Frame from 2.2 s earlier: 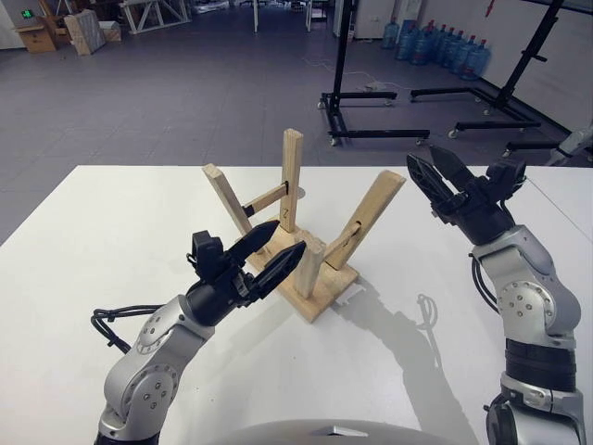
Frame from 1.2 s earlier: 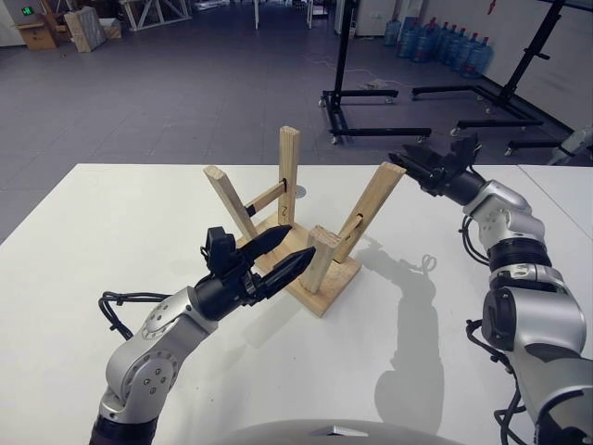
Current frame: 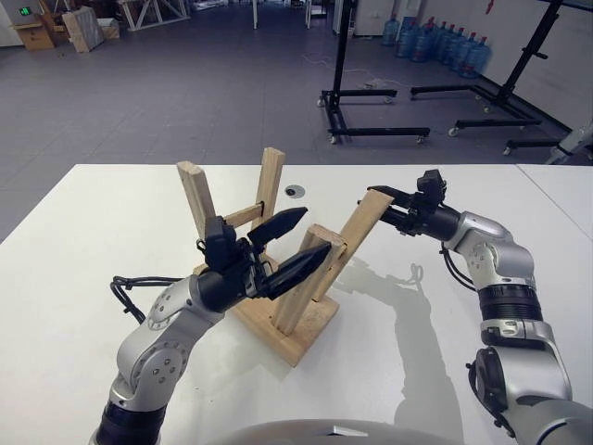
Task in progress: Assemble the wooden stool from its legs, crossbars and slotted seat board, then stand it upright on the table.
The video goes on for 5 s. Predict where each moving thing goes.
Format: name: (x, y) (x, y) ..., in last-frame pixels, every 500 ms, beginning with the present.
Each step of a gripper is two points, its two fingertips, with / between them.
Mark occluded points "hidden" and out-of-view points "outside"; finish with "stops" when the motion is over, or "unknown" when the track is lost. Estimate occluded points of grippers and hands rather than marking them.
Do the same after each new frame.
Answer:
wooden stool: (272, 263) (291, 248) (293, 239) (297, 231) (304, 234) (299, 232) (271, 219) (263, 216) (263, 217) (265, 217) (260, 222)
left gripper: (308, 209)/(332, 244) (318, 253)/(339, 293) (284, 250)/(309, 275) (259, 250)/(287, 262) (267, 257)/(297, 269) (253, 252)/(281, 267) (205, 239)/(235, 245) (186, 231)/(215, 235) (186, 228)/(214, 233) (191, 229)/(219, 235) (164, 223)/(194, 231)
right gripper: (358, 202)/(367, 187) (370, 179)/(384, 161) (370, 141)/(398, 114) (353, 130)/(388, 95) (283, 212)/(301, 178) (304, 215)/(320, 184) (393, 113)/(431, 86) (370, 188)/(392, 165) (330, 240)/(340, 219) (307, 235)/(317, 215) (303, 276)/(310, 247)

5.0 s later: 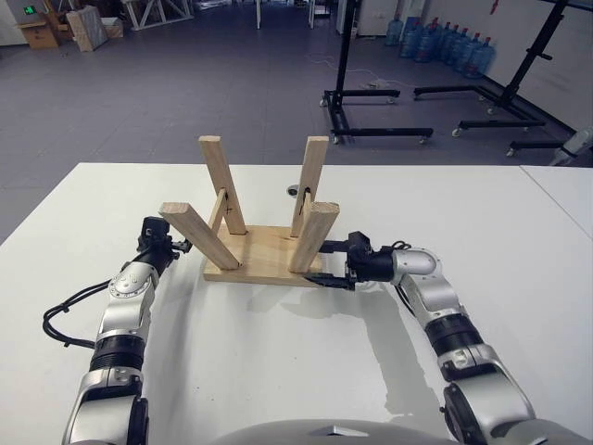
wooden stool: (260, 222) (259, 222) (264, 222) (276, 222) (275, 222) (271, 223) (266, 227) (270, 242) (280, 265) (287, 281) (285, 272)
left gripper: (164, 223)/(194, 231) (170, 227)/(199, 235) (193, 227)/(222, 235) (202, 232)/(231, 241) (193, 224)/(221, 234) (176, 202)/(197, 226) (196, 223)/(208, 256) (218, 258)/(226, 296) (227, 282)/(231, 326) (234, 302)/(236, 347) (235, 300)/(238, 332)
right gripper: (303, 276)/(310, 247) (332, 248)/(351, 227) (366, 193)/(396, 187) (349, 230)/(370, 217) (325, 255)/(337, 238) (311, 262)/(321, 249) (304, 268)/(314, 255) (312, 270)/(320, 261) (327, 271)/(331, 267) (344, 280)/(345, 276) (373, 322)/(369, 292)

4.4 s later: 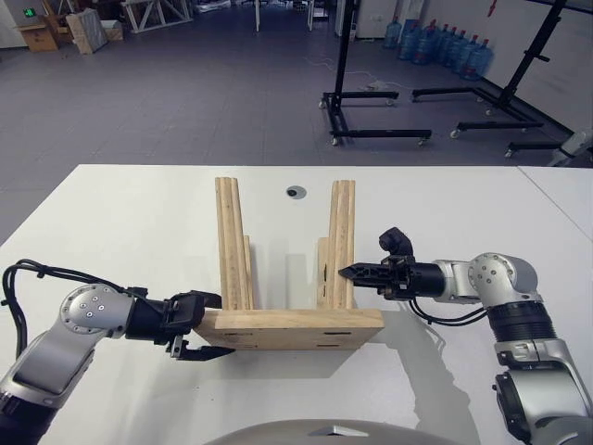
wooden stool: (287, 283) (285, 273) (283, 264) (284, 262) (282, 261) (287, 224) (287, 192) (298, 210) (305, 215) (301, 221) (299, 231)
left gripper: (233, 302)/(235, 350) (235, 300)/(238, 335) (235, 296)/(239, 320) (235, 292)/(239, 316) (235, 290)/(238, 314) (226, 238)/(233, 246) (226, 186)/(232, 179) (240, 197)/(244, 185) (254, 198)/(258, 185) (256, 196)/(260, 183) (256, 204)/(259, 191)
right gripper: (338, 272)/(340, 273) (368, 314)/(364, 289) (382, 350)/(373, 302) (339, 321)/(342, 282) (336, 316)/(339, 293) (365, 247)/(368, 238) (369, 182)/(373, 188) (377, 184)/(378, 197) (375, 189)/(376, 203) (360, 201)/(361, 215) (353, 203)/(355, 217)

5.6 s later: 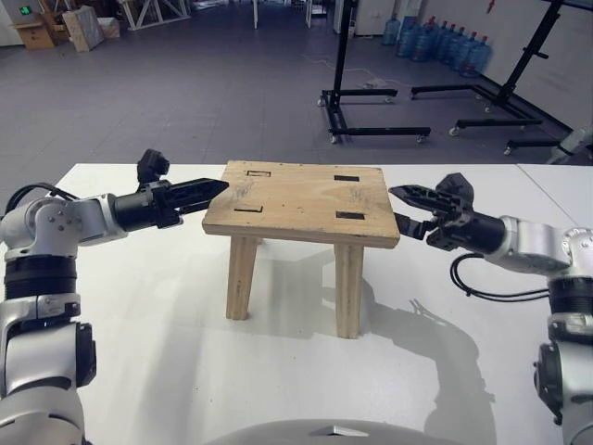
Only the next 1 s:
left gripper: (221, 199)/(229, 184) (165, 167)/(218, 181) (158, 150)/(231, 171)
right gripper: (389, 189)/(380, 212) (400, 202)/(424, 199) (367, 197)/(415, 169)

